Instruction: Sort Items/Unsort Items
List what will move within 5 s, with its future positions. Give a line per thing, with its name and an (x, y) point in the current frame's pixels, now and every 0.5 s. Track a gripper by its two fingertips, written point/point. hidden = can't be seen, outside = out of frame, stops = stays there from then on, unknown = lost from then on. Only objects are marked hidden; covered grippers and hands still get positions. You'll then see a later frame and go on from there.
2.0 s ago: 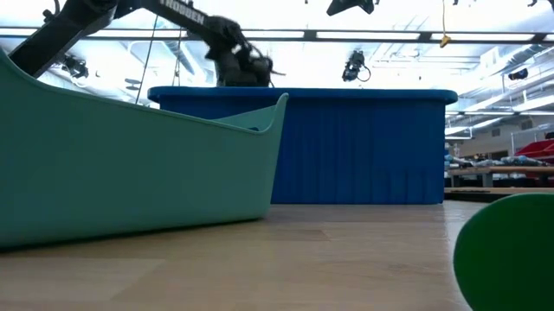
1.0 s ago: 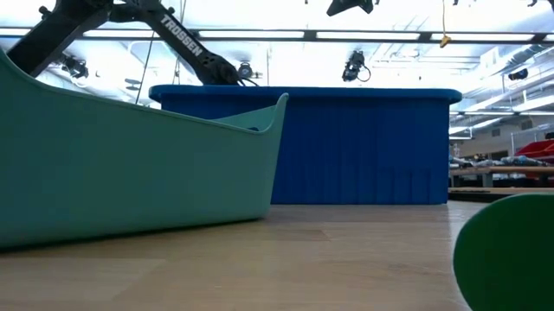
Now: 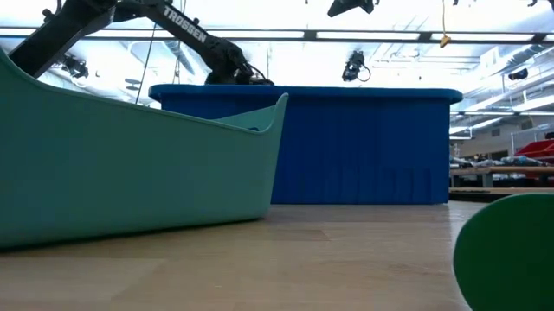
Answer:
blue plastic bin: (306, 144) (309, 142) (309, 142) (310, 141) (314, 139) (317, 137) (320, 135) (320, 135) (320, 135) (324, 132) (326, 131)
mint green basket: (130, 159) (130, 159) (130, 159) (130, 159) (130, 159) (130, 159) (130, 159) (130, 159) (130, 159) (139, 159) (144, 159)
robot's left gripper: (246, 163)/(247, 161) (243, 198)/(252, 193) (247, 192)/(247, 191) (266, 132)/(266, 131) (251, 179)/(256, 172) (246, 201)/(253, 192) (265, 197)/(265, 196) (284, 151)/(284, 151) (262, 175)/(265, 166) (261, 209)/(270, 202) (263, 199)/(264, 199)
robot's right gripper: (329, 16)/(329, 16) (329, 16)/(329, 16) (329, 16)/(329, 16) (333, 10)/(333, 10) (335, 8)/(335, 8) (335, 8)/(335, 8) (334, 7)/(334, 7) (334, 7)/(334, 7) (336, 5)/(336, 5) (335, 4)/(335, 4) (333, 2)/(333, 2)

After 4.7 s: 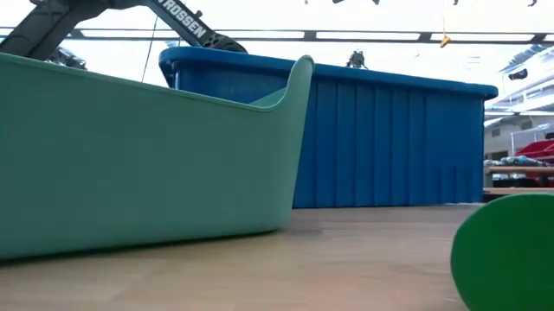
robot's left gripper: (260, 210)/(265, 207) (261, 193)/(261, 193) (263, 186)/(265, 183) (299, 165)/(296, 162) (298, 175)/(296, 174) (284, 196)/(282, 197) (253, 191)/(252, 191) (261, 173)/(260, 173) (269, 179)/(264, 178) stops
robot's right gripper: (333, 2)/(333, 2) (333, 1)/(333, 1) (333, 1)/(333, 1) (332, 1)/(332, 1) outside outside outside outside outside stops

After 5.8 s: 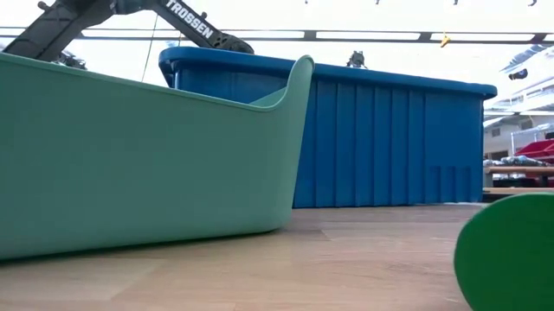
blue plastic bin: (326, 131) (326, 131) (326, 131) (326, 131) (326, 131) (326, 131) (326, 131) (326, 131) (324, 133) (319, 137) (313, 140)
robot's left gripper: (263, 188)/(252, 187) (263, 201)/(251, 202) (263, 196)/(260, 196) (289, 118)/(287, 117) (270, 77)/(272, 77) (253, 98)/(262, 94) (215, 69)/(220, 68) (181, 68)/(181, 68) (171, 120)/(171, 120) (186, 119)/(186, 119) (202, 106)/(202, 106)

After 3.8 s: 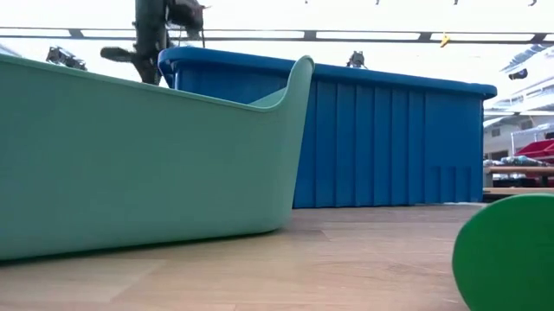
blue plastic bin: (326, 131) (321, 135) (315, 139) (310, 143) stops
robot's left gripper: (153, 98)/(153, 98) (179, 124)/(179, 124) (202, 107)/(202, 107) (200, 115)/(200, 115) (206, 80)/(206, 80) (229, 24)/(229, 24) outside outside stops

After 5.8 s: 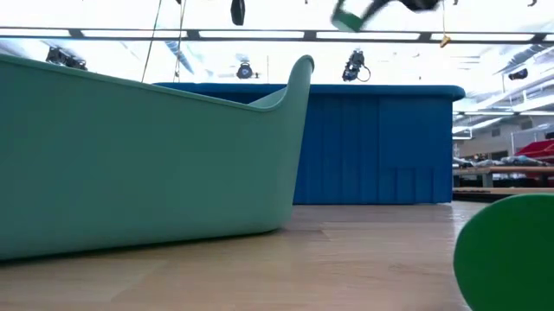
green cylinder: (514, 254) (514, 254) (514, 254) (514, 254) (514, 254) (514, 254) (514, 254) (499, 254) (492, 251) (486, 248) (486, 248)
green block: (347, 22) (306, 22) hidden hidden hidden hidden hidden hidden hidden hidden hidden
robot's right gripper: (338, 24)/(353, 34) (301, 18)/(308, 25) (280, 79)/(289, 89) (273, 50)/(281, 68) outside/(314, 5) outside outside outside outside outside (457, 17)/(440, 33)

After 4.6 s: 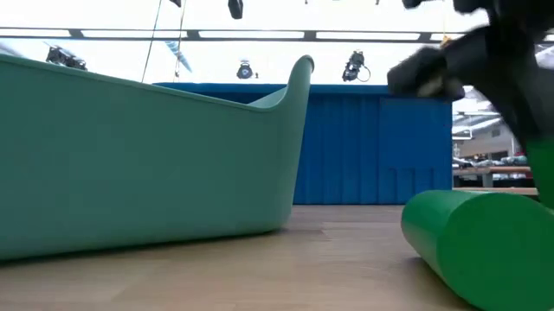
green cylinder: (485, 248) (487, 248) (489, 248) (491, 248) (490, 248) (487, 248) (484, 248) (482, 248) (484, 248) (451, 246) (426, 200)
robot's right gripper: outside (406, 22)/(400, 33) (277, 45)/(284, 49) (279, 94)/(286, 98) (279, 79)/(294, 89) (289, 42)/(289, 43) outside outside outside/(379, 57) (531, 261)/(391, 244) (442, 228)/(398, 226)

